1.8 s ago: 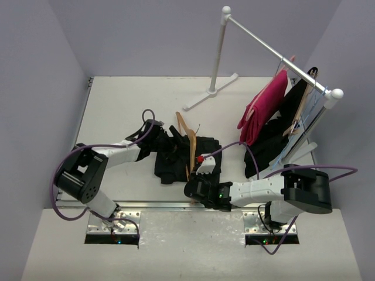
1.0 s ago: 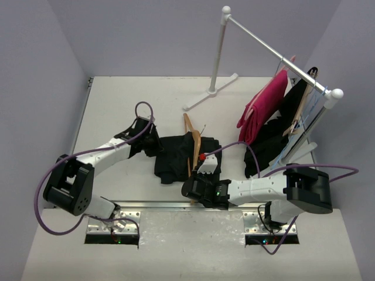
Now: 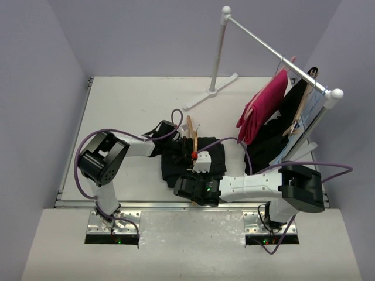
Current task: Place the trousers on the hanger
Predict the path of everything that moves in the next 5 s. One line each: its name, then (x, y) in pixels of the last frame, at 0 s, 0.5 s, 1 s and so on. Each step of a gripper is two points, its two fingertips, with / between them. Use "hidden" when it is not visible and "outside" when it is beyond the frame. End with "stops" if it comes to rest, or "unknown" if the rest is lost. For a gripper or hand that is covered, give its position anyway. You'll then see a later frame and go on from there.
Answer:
folded black trousers: (193, 161) (192, 160) (191, 160) (189, 159) (185, 160) (184, 160) (183, 160) (183, 161) (183, 164) (183, 164) (191, 164)
wooden hanger: (193, 156) (190, 154) (186, 154) (183, 153) (180, 154) (178, 156) (177, 157) (176, 157) (172, 157) (172, 158) (167, 156)
robot's left gripper: (198, 163)/(198, 163) (183, 152)/(188, 151) (168, 158)/(176, 155) (177, 150)/(184, 149) (181, 152)/(190, 151) (181, 148)/(186, 148) (177, 147)/(181, 147) (174, 146)/(177, 146) (170, 155)/(171, 155) (169, 157)/(170, 157) (163, 153)/(164, 153)
robot's right gripper: (193, 178)/(194, 178) (191, 180)/(192, 180) (188, 179)/(189, 179) (187, 179)/(188, 179) (184, 180)/(185, 180) (183, 179)/(184, 179) (178, 194)/(195, 188) (190, 194)/(209, 187) (178, 171)/(199, 167) (185, 167)/(193, 167) (200, 163)/(200, 163)

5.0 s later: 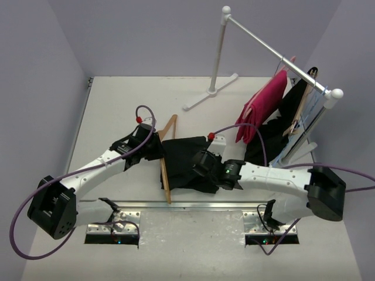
folded black trousers: (191, 164) (196, 166) (197, 167) (198, 167) (199, 167) (199, 167) (199, 167) (199, 168) (199, 169) stops
robot's left gripper: (163, 153)/(164, 153) (165, 155)/(166, 155) (166, 155)/(167, 155) (167, 155)/(168, 155) (167, 155)/(168, 155) (168, 155)/(169, 155) (168, 156)/(169, 156) (168, 156)/(169, 156) (167, 158)/(168, 158) (168, 159)/(169, 159) (169, 159)/(171, 159)
robot's right gripper: (202, 164)/(202, 164) (220, 168)/(220, 168) (218, 172)/(225, 171) (208, 165)/(218, 163) (210, 165)/(219, 165) (191, 156)/(195, 155) (183, 160)/(183, 160) (206, 155)/(206, 155) (221, 180)/(224, 179) (193, 165)/(204, 161) (191, 162)/(196, 161)

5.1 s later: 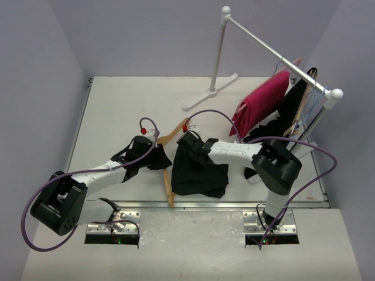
folded black trousers: (199, 171) (199, 171) (199, 171) (199, 171) (198, 171) (197, 170) (195, 162) (193, 152) (207, 136) (214, 131) (220, 115)
wooden hanger: (171, 159) (170, 159) (171, 159) (172, 158) (172, 156) (174, 152) (180, 137) (192, 121) (194, 114) (199, 117) (206, 103)
robot's left gripper: (168, 163)/(172, 163) (166, 172)/(170, 172) (169, 170)/(169, 170) (170, 168)/(171, 168) (171, 167)/(172, 167) (169, 162)/(170, 162) (174, 145)/(175, 145) (186, 126)/(187, 127) (189, 116)/(190, 117) (190, 123)/(190, 124) (196, 108)/(197, 109)
robot's right gripper: (190, 162)/(195, 161) (190, 163)/(195, 161) (189, 163)/(194, 162) (189, 163)/(194, 162) (185, 164)/(195, 163) (201, 168)/(217, 165) (219, 171)/(236, 168) (227, 169)/(245, 166) (234, 167)/(252, 165) (236, 166)/(255, 164) (241, 167)/(259, 165)

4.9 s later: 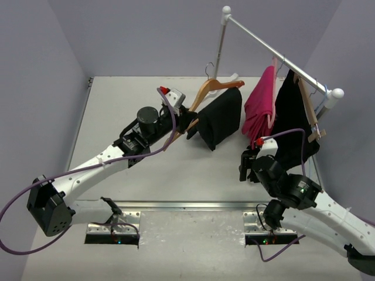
folded black trousers: (218, 118) (236, 100) (245, 83) (243, 83) (236, 80) (230, 82) (227, 85) stops
wooden hanger: (204, 105) (222, 85) (237, 68) (236, 68) (229, 64) (224, 63) (224, 65) (223, 65) (222, 64) stops
robot's left gripper: (195, 109)/(196, 110) (212, 88)/(213, 89) (229, 70)/(230, 71) (229, 68)/(230, 69) (220, 63)/(221, 63) (215, 50)/(224, 57) (208, 50)/(226, 64) (175, 44)/(199, 52) (119, 125)/(142, 120) (97, 147)/(121, 140) (95, 146)/(119, 138)
robot's right gripper: (240, 167)/(259, 165) (242, 168)/(261, 166) (243, 168)/(262, 165) (245, 169)/(264, 166) (245, 170)/(264, 166) (244, 170)/(263, 167) (244, 170)/(262, 167) (245, 169)/(267, 165) (261, 158)/(287, 156) (279, 164)/(305, 163) (276, 163)/(303, 161)

